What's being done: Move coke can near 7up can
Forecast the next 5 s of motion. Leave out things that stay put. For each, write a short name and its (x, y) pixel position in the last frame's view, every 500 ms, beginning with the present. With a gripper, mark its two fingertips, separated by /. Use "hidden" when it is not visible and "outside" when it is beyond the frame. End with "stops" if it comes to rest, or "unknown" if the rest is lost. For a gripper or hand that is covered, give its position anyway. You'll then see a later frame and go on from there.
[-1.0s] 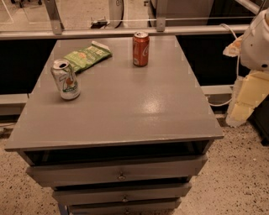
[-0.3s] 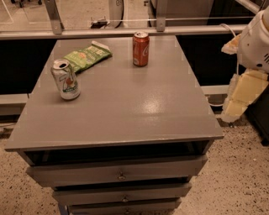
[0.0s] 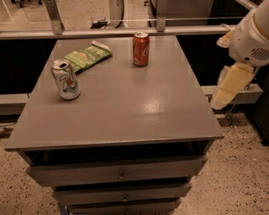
red coke can: (141, 49) (141, 49) (141, 49) (141, 49) (141, 49) (141, 49) (140, 48) (142, 43) (142, 32) (129, 39) (115, 46)
robot gripper: (215, 106)/(218, 43) (194, 87)/(205, 35) (174, 76)/(189, 31) (154, 65)/(170, 28) (140, 58)/(157, 25) (135, 56)/(149, 29) (134, 51)/(140, 37) (134, 45)/(139, 33) (134, 34)/(140, 22) (121, 41)/(128, 29) (107, 48)/(115, 35)

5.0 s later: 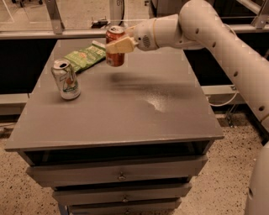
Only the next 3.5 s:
red coke can: (115, 46) (102, 53) (92, 61) (91, 65) (89, 69) (87, 71) (87, 73) (87, 73)
robot gripper: (107, 48)/(115, 35) (93, 55)/(101, 42) (84, 63)/(92, 49) (83, 68)/(91, 53) (82, 72)/(90, 57) (80, 76)/(89, 56) (82, 84)/(92, 52) (99, 74)/(113, 40)

